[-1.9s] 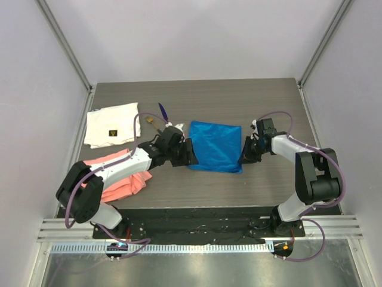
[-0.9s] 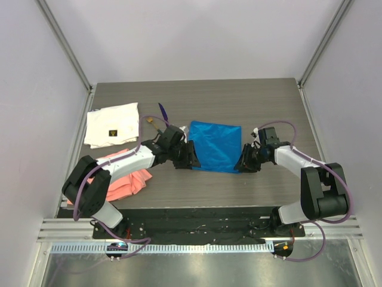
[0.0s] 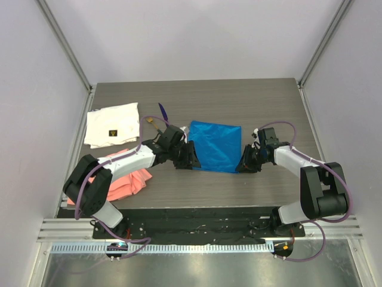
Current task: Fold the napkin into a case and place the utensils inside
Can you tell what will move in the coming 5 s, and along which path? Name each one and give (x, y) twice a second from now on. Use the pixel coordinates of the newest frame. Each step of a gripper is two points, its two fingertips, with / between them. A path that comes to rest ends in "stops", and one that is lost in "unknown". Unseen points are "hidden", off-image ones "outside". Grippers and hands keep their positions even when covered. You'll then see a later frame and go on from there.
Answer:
robot's left gripper: (192, 168)/(200, 166) (192, 167)/(200, 166) (197, 166)/(206, 164) (231, 158)/(238, 161) (238, 163)/(246, 167) (236, 165)/(242, 169) (238, 167)/(239, 168) (239, 167)/(239, 167) (241, 166)/(241, 167) (243, 166)/(243, 166) (240, 168)/(244, 170)
robot's right gripper: (236, 170)/(239, 171) (237, 171)/(238, 172) (239, 167)/(239, 168) (250, 162)/(250, 162) (249, 165)/(249, 165) (247, 165)/(247, 165) (245, 167)/(245, 167) (242, 167)/(242, 167) (241, 168)/(241, 168) (244, 170)/(244, 170) (249, 169)/(249, 169)

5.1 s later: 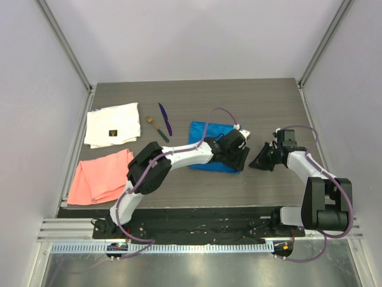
blue napkin: (215, 148) (215, 148) (215, 148) (216, 147) (216, 157) (216, 157) (215, 158) (214, 154) stops
robot's left gripper: (234, 164)/(243, 168) (215, 150)/(222, 151) (201, 154)/(204, 154) (200, 164)/(202, 164) (223, 183)/(227, 183) (209, 153)/(213, 152) (196, 167)/(200, 167) (195, 169)/(204, 168) (186, 166)/(197, 165) (187, 171)/(195, 170) (188, 172)/(196, 171)
robot's right gripper: (250, 165)/(250, 166) (244, 159)/(246, 160) (229, 163)/(230, 163) (237, 169)/(237, 169) (250, 147)/(251, 148) (222, 157)/(226, 158) (221, 172)/(224, 172) (227, 160)/(230, 160) (225, 161)/(229, 161) (224, 166)/(227, 166) (223, 166)/(226, 166)

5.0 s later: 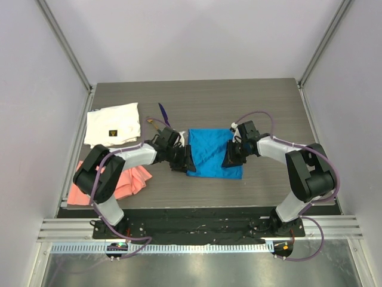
robot's left gripper: (188, 172)/(196, 171) (191, 172)/(191, 172) stops
robot's right gripper: (223, 166)/(226, 166) (222, 166)/(224, 166) (218, 162)/(229, 160) (209, 181)/(214, 163) (215, 186)/(213, 169) (209, 180)/(207, 166) (209, 181)/(206, 168) (210, 172)/(219, 155) (226, 172)/(240, 175) (232, 174)/(243, 178) (233, 172)/(241, 175)

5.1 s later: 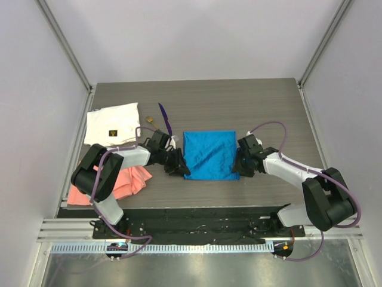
blue napkin: (210, 155) (210, 155) (209, 162) (209, 169) (208, 169) (206, 165) (206, 166) (204, 169) (202, 169) (201, 170) (207, 169)
robot's left gripper: (186, 175)/(190, 173) (185, 175)/(189, 173) (187, 178)/(187, 178) (183, 185)/(183, 185) (186, 180)/(186, 179) (184, 172)/(184, 172) (182, 168)/(182, 168) (179, 173)/(179, 173) (177, 173)/(177, 173) (176, 170)/(176, 170) (179, 161)/(179, 161)
robot's right gripper: (232, 172)/(240, 174) (233, 172)/(235, 173) (232, 177)/(233, 177) (231, 192)/(232, 193) (229, 189)/(230, 189) (229, 181)/(230, 182) (228, 184)/(229, 184) (223, 158)/(230, 160) (210, 165)/(210, 165) (212, 174)/(212, 174) (214, 178)/(214, 178)

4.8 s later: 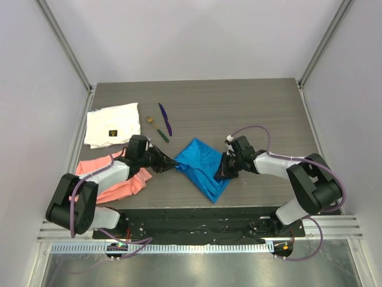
blue napkin: (206, 169) (208, 168) (210, 166) (211, 164) (210, 163) (208, 162) (206, 161) (205, 161) stops
robot's left gripper: (178, 164)/(178, 164) (181, 157)/(181, 157) (188, 151)/(188, 151) (190, 147)/(190, 147) (193, 145)/(193, 145) (196, 146)/(196, 146) (198, 140)/(198, 140) (200, 136)/(200, 136) (201, 137)/(201, 137) (202, 138)/(204, 134) (202, 136)/(205, 132)
robot's right gripper: (215, 178)/(215, 178) (213, 178)/(213, 178) (212, 179)/(212, 179) (213, 153)/(213, 153) (210, 157)/(210, 157) (209, 157)/(209, 157) (208, 158)/(208, 158) (208, 157)/(211, 158) (203, 137)/(211, 137) (203, 139)/(210, 138) (206, 137)/(208, 137)

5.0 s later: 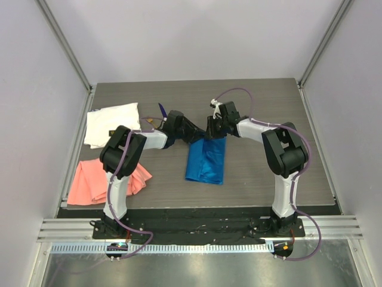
blue napkin: (206, 158) (208, 155) (207, 155) (207, 155) (207, 155) (207, 155) (209, 157) (211, 158) (211, 158) (214, 158) (214, 158)
robot's left gripper: (202, 136)/(205, 132) (200, 133)/(204, 129) (203, 145)/(214, 147) (198, 147)/(210, 150) (199, 148)/(208, 151) (202, 150)/(203, 150) (205, 149)/(205, 149) (205, 152)/(205, 152) (206, 153)/(206, 153) (211, 151)/(211, 151) (211, 151)/(211, 151)
robot's right gripper: (205, 138)/(209, 137) (209, 134)/(209, 134) (207, 134)/(208, 134) (208, 135)/(208, 136) (208, 135)/(208, 136) (207, 134)/(210, 135) (215, 134)/(220, 136) (208, 154)/(208, 154) (207, 162)/(207, 162) (210, 158)/(210, 158) (213, 160)/(213, 160)

